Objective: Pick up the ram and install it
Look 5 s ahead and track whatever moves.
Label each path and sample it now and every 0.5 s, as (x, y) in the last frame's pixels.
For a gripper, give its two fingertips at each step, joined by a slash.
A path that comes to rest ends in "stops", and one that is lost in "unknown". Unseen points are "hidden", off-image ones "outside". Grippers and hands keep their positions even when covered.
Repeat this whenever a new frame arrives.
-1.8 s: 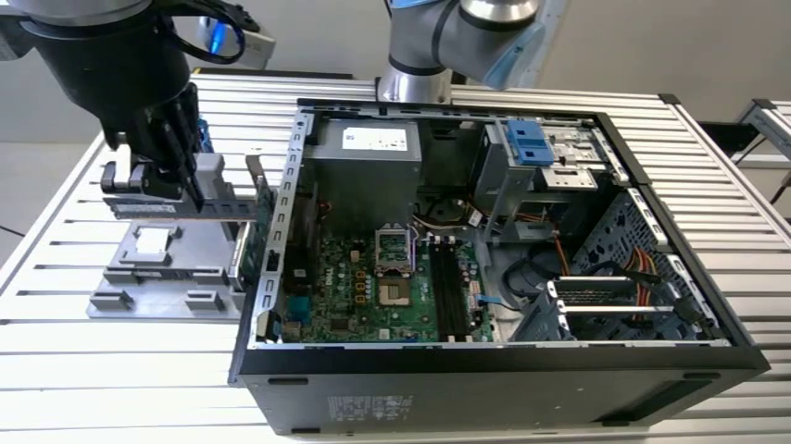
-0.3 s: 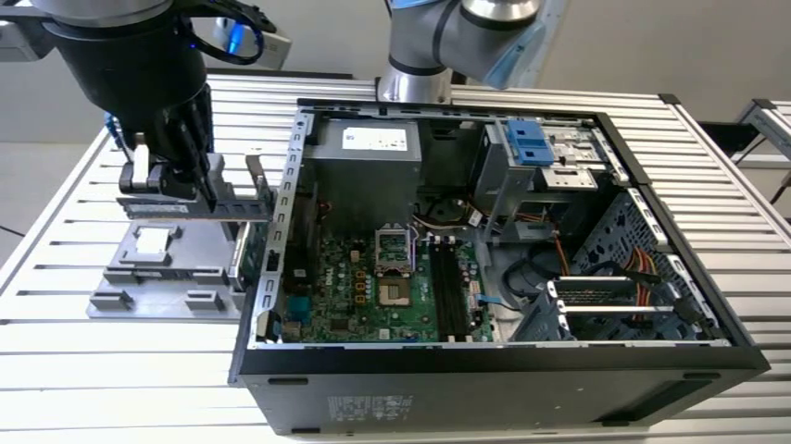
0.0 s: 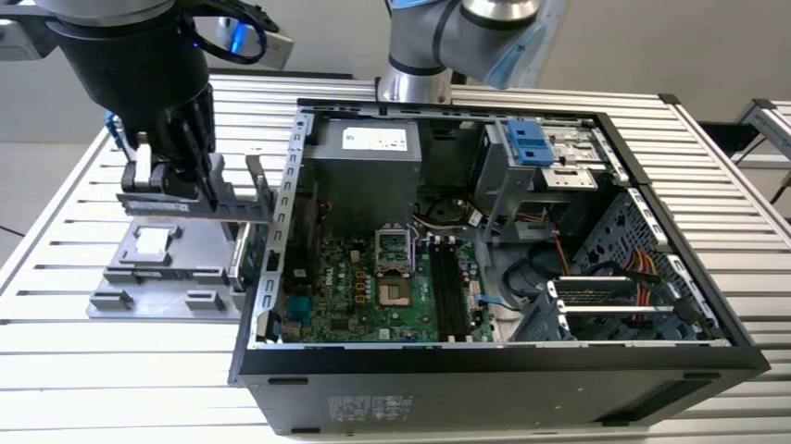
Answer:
RAM stick: (194, 207) (198, 207) (201, 207) (199, 203) (198, 200) (195, 194) (200, 193) (209, 192) (219, 192) (230, 192) (242, 194)
gripper: (206, 206)/(206, 206) (211, 206)/(211, 206) (214, 206)/(214, 206) (213, 202)/(213, 202) (211, 198)/(211, 198) (208, 191)/(208, 191) (212, 191)/(212, 191) (222, 190)/(222, 190) (230, 190)/(230, 190) (244, 190)/(244, 190) (256, 192)/(256, 192)

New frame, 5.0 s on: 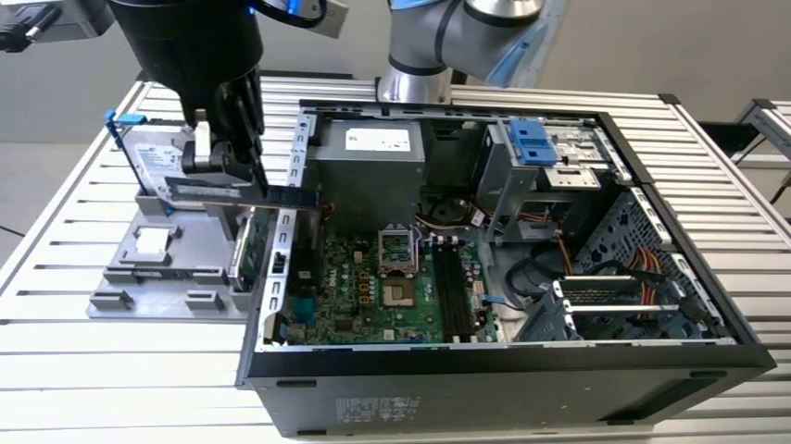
RAM stick: (242, 194) (252, 194) (268, 195) (283, 195) (299, 195) (310, 195) (326, 195) (342, 195) (352, 195) (362, 195) (369, 195)
gripper: (256, 192)/(256, 192) (267, 192)/(267, 192) (281, 192)/(281, 192) (294, 192)/(294, 192) (308, 192)/(308, 192) (321, 192)/(321, 192) (337, 192)/(337, 192) (353, 192)/(353, 192) (365, 192)/(365, 192) (373, 192)/(373, 192) (380, 193)/(380, 193)

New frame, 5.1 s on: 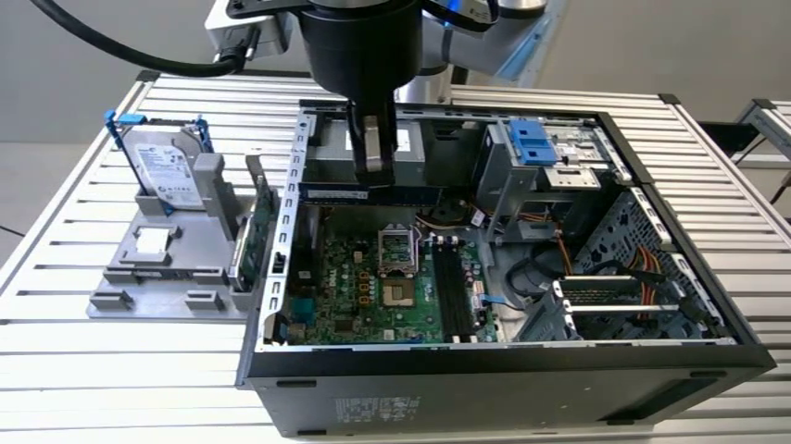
RAM stick: (371, 195) (373, 195) (374, 195) (375, 195) (380, 195) (388, 195) (398, 195) (408, 195) (422, 195) (439, 195) (448, 195)
gripper: (381, 193)/(381, 193) (384, 193)/(384, 193) (385, 193)/(385, 193) (385, 193)/(385, 193) (388, 193)/(388, 193) (397, 193)/(397, 193) (406, 193)/(406, 193) (416, 193)/(416, 193) (432, 193)/(432, 193) (447, 193)/(447, 193) (456, 193)/(456, 193)

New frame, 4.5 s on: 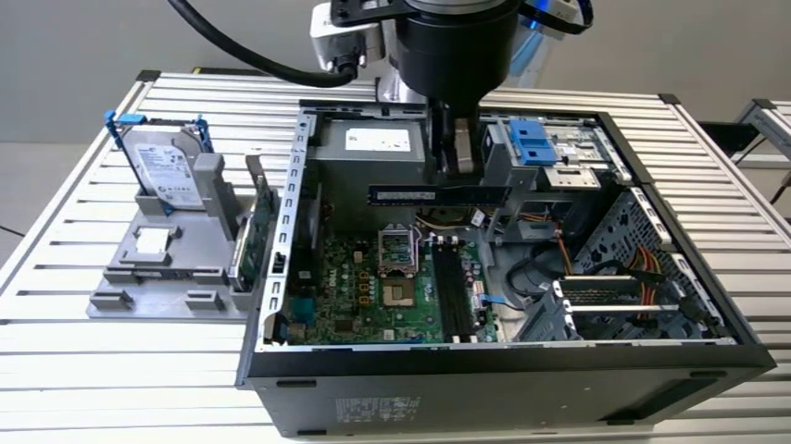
RAM stick: (439, 195) (448, 195) (457, 195) (466, 195) (472, 193) (476, 190) (480, 187) (483, 184) stops
gripper: (447, 193)/(447, 193) (456, 193)/(456, 193) (464, 193)/(464, 193) (475, 193)/(475, 193) (484, 191)/(484, 191) (490, 188)/(490, 188) (493, 182)/(493, 182) stops

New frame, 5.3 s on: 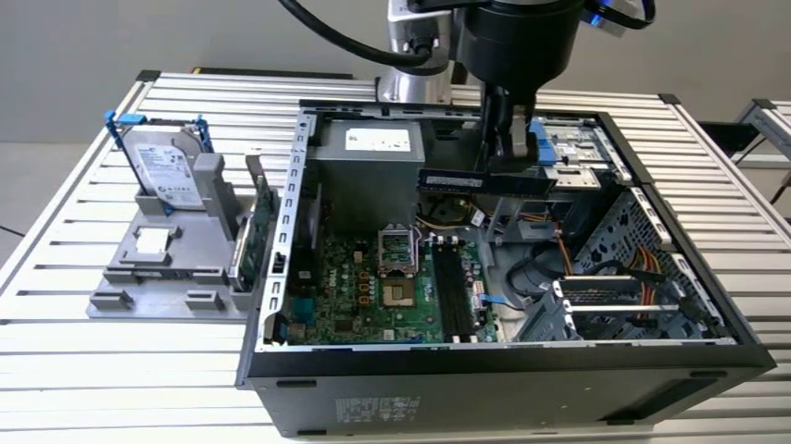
RAM stick: (486, 184) (487, 185) (487, 186) (488, 187) (489, 189) (489, 191) (490, 193) (491, 195) (491, 196) stops
gripper: (494, 182)/(494, 182) (495, 184)/(495, 184) (495, 186)/(495, 186) (495, 188)/(495, 188) (495, 190)/(495, 190) (495, 191)/(495, 191) (495, 193)/(495, 193) (494, 195)/(494, 195) stops

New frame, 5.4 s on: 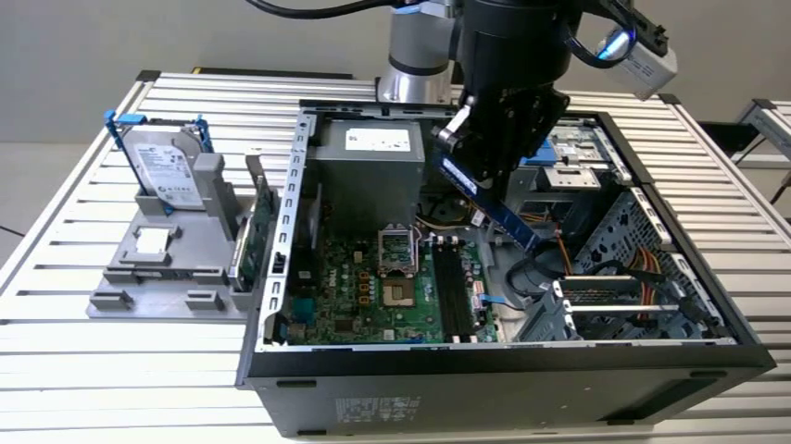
RAM stick: (488, 202) (486, 204) (485, 206) (483, 207) (481, 208) (479, 209) (477, 210) (477, 215) (476, 220) (480, 224) (483, 227)
gripper: (490, 200)/(490, 200) (488, 202)/(488, 202) (486, 203)/(486, 203) (484, 204)/(484, 204) (481, 205)/(481, 205) (479, 206)/(479, 206) (476, 207)/(476, 207) (472, 211)/(472, 211) (473, 217)/(473, 217) (474, 221)/(474, 221) (488, 227)/(488, 227)

